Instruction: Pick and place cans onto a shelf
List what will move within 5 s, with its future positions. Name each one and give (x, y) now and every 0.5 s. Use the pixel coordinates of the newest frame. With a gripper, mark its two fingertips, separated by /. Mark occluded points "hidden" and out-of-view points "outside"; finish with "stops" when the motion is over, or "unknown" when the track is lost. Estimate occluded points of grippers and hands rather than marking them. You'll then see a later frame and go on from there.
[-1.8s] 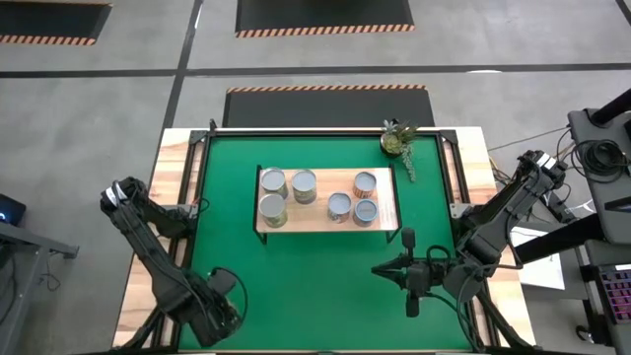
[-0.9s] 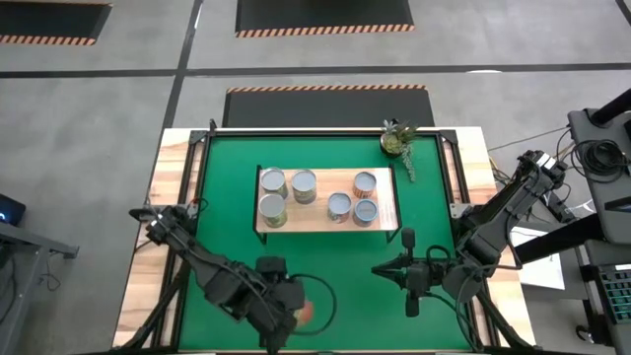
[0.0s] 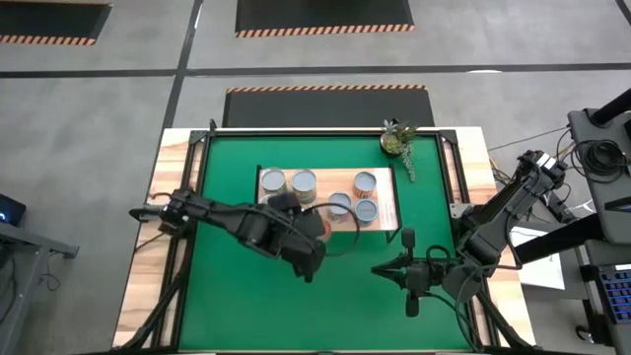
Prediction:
robot's left gripper: (306, 218)/(314, 243) (306, 216)/(313, 240) (301, 211)/(309, 235) (300, 207)/(308, 230) (300, 202)/(308, 225) (297, 203)/(304, 225) (297, 202)/(304, 225) (297, 202)/(304, 225) (297, 201)/(305, 225) (299, 197)/(307, 222) (311, 213)/(318, 243)

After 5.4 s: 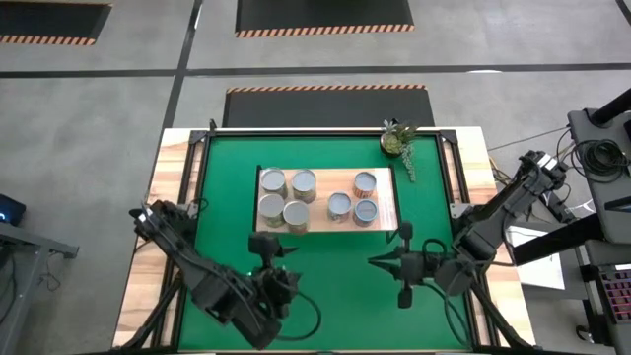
robot's left gripper: (297, 247)/(301, 271) (297, 264)/(298, 275) (297, 274)/(297, 274) (286, 238)/(286, 238) (288, 241)/(288, 241) (289, 240)/(289, 240) (289, 237)/(289, 237) (291, 234)/(291, 234) (289, 229)/(289, 229) (289, 227)/(289, 227) (290, 224)/(290, 224)
robot's right gripper: (368, 261)/(368, 261) (358, 245)/(358, 245) (354, 237)/(354, 237) (331, 211)/(331, 211) (312, 203)/(312, 203) (307, 201)/(307, 201) (298, 199)/(298, 199) (302, 201)/(302, 201) (304, 205)/(304, 205) (306, 215)/(306, 215) (306, 218)/(306, 218)

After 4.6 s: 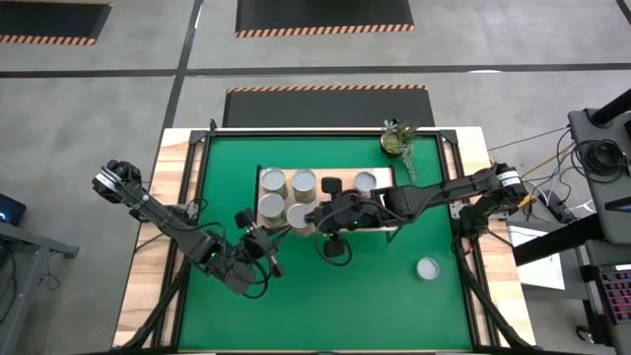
robot's left gripper: (290, 225)/(290, 225) (291, 228)/(291, 228) (295, 231)/(295, 231) (296, 225)/(296, 225) (295, 228)/(295, 228) (302, 233)/(302, 233) (303, 227)/(303, 227) (303, 227)/(303, 227) (300, 233)/(301, 233) (301, 232)/(301, 232) (299, 228)/(299, 228)
robot's right gripper: (305, 217)/(305, 217) (306, 217)/(306, 217) (308, 205)/(308, 205) (309, 214)/(309, 214) (307, 213)/(307, 213) (317, 201)/(317, 201) (319, 202)/(319, 202) (318, 208)/(318, 208) (319, 208)/(319, 208) (306, 205)/(306, 205) (305, 208)/(305, 208)

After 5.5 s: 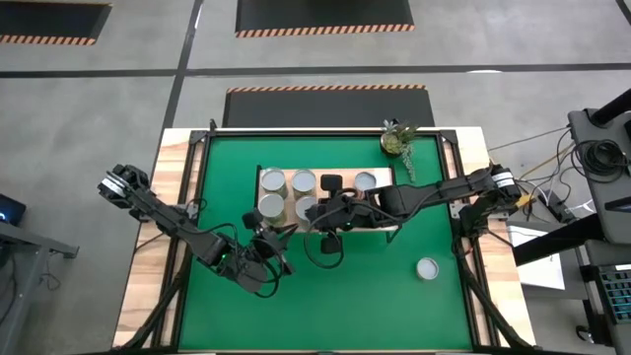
robot's left gripper: (296, 223)/(296, 223) (295, 229)/(295, 229) (278, 233)/(278, 233) (272, 226)/(272, 226) stops
robot's right gripper: (307, 212)/(307, 212) (307, 208)/(307, 208) (324, 207)/(324, 207) (323, 208)/(323, 208) (320, 203)/(320, 203) (318, 201)/(318, 201) (316, 201)/(316, 201) (313, 200)/(313, 200) (317, 200)/(317, 200) stops

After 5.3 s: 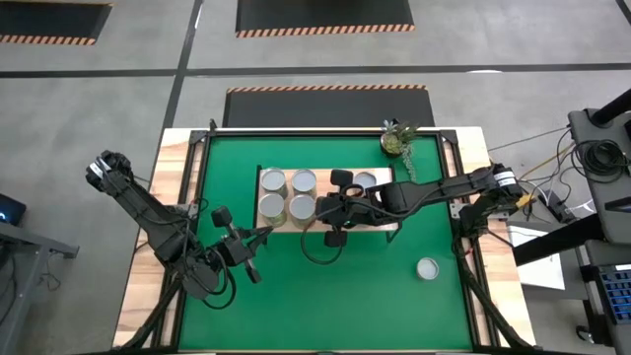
robot's left gripper: (272, 226)/(272, 226) (272, 226)/(272, 226) (272, 226)/(272, 226) (272, 226)/(272, 226) (272, 226)/(272, 226) (272, 226)/(272, 226) (271, 227)/(271, 227) (280, 237)/(280, 237) (277, 215)/(277, 215) (274, 193)/(274, 193) (272, 176)/(272, 176)
robot's right gripper: (317, 204)/(317, 204) (316, 203)/(316, 203) (316, 184)/(316, 184) (319, 180)/(319, 180) (316, 181)/(316, 181) (315, 180)/(315, 180) (316, 193)/(316, 193) (330, 233)/(330, 233) (341, 251)/(341, 251) (348, 249)/(348, 249) (354, 244)/(354, 244)

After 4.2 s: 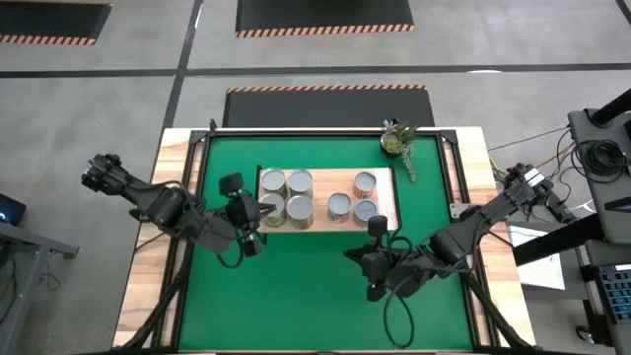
robot's left gripper: (277, 207)/(277, 207) (274, 185)/(274, 185) (272, 176)/(272, 176) (271, 178)/(271, 178) (272, 183)/(272, 183) (273, 187)/(273, 187) (274, 190)/(274, 190) (274, 189)/(274, 189) (274, 189)/(274, 189) (266, 224)/(266, 225) (267, 244)/(267, 244)
robot's right gripper: (343, 252)/(343, 252) (351, 246)/(351, 246) (354, 244)/(354, 244) (354, 244)/(354, 244) (354, 244)/(354, 244) (354, 244)/(354, 244) (354, 244)/(354, 244) (354, 244)/(354, 244) (354, 244)/(354, 244) (352, 238)/(352, 238) (344, 218)/(344, 218)

